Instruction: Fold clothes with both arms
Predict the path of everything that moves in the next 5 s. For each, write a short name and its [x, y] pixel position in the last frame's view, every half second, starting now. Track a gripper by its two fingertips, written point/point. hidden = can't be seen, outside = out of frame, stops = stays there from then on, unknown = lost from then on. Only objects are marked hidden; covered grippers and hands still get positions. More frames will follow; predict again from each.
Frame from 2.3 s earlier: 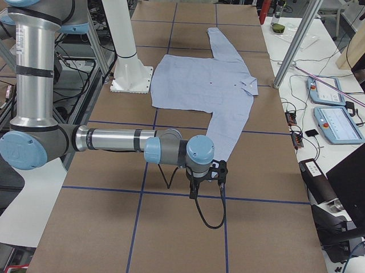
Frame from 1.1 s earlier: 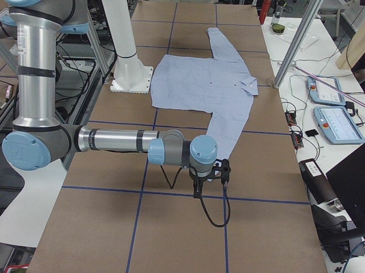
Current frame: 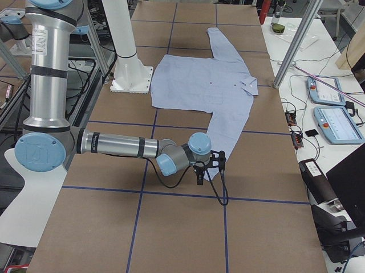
robot's right gripper: [202, 164]/[201, 182] [200, 164]/[201, 181] [201, 163]/[201, 179] [202, 163]/[202, 178] [200, 165]/[200, 178] [199, 168]/[199, 177] [199, 168]/[198, 176] [198, 169]/[198, 176] [198, 171]/[198, 174] [198, 171]/[198, 172] [199, 165]/[199, 166]

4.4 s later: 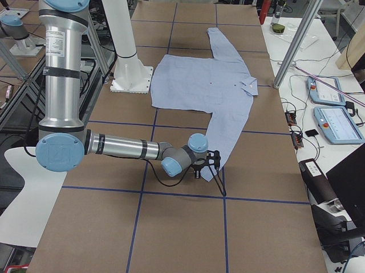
light blue long-sleeved shirt: [207, 91] [207, 90] [207, 89] [206, 87] [206, 84] [205, 82] stops
robot's right gripper: [198, 171]/[198, 173] [199, 168]/[199, 169] [203, 149]/[203, 149] [214, 110]/[214, 110] [218, 80]/[218, 80] [221, 69]/[221, 69] [223, 65]/[223, 66] [225, 63]/[225, 63] [222, 61]/[222, 61] [219, 58]/[219, 58] [215, 57]/[215, 57]

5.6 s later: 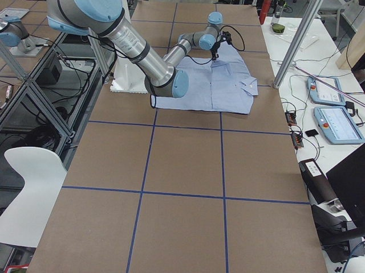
robot's left gripper: outside outside outside outside outside/[214, 3] [213, 11]/[214, 15] [211, 21]/[213, 25] [211, 25]/[213, 29] [212, 27]/[213, 29] stops
robot's right gripper: [213, 59]/[213, 59] [214, 63]/[214, 64] [214, 57]/[215, 58] [211, 46]/[215, 55] [210, 43]/[213, 52] [209, 47]/[212, 57] [210, 55]/[212, 64] [209, 58]/[211, 68] stops

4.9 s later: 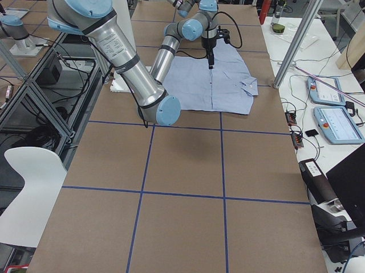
robot's left gripper: [212, 28]/[213, 29] [213, 28]/[213, 28] [214, 27]/[214, 27] [223, 26]/[223, 26] [227, 33]/[227, 33] [234, 43]/[234, 43] [233, 47]/[233, 47] [227, 55]/[227, 55] [218, 74]/[218, 74] [208, 85]/[208, 85] [205, 84]/[210, 87]
robot's right gripper: [208, 59]/[211, 69] [208, 59]/[210, 69] [207, 60]/[210, 70] [206, 65]/[208, 75] [206, 77]/[208, 88] [206, 90]/[208, 102] [206, 95]/[209, 107] stops

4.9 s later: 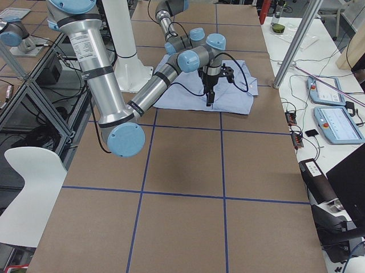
robot's left gripper: [205, 85]/[210, 88] [200, 75]/[205, 79] [197, 62]/[200, 66] [196, 51]/[197, 56] [195, 49]/[197, 54] stops
robot's right gripper: [205, 94]/[208, 106] [204, 90]/[206, 102] [196, 87]/[197, 99] [187, 85]/[186, 97] [170, 88]/[168, 98] [164, 94]/[161, 104] [160, 96]/[158, 106] [159, 98]/[157, 108] [158, 100]/[156, 108] stops

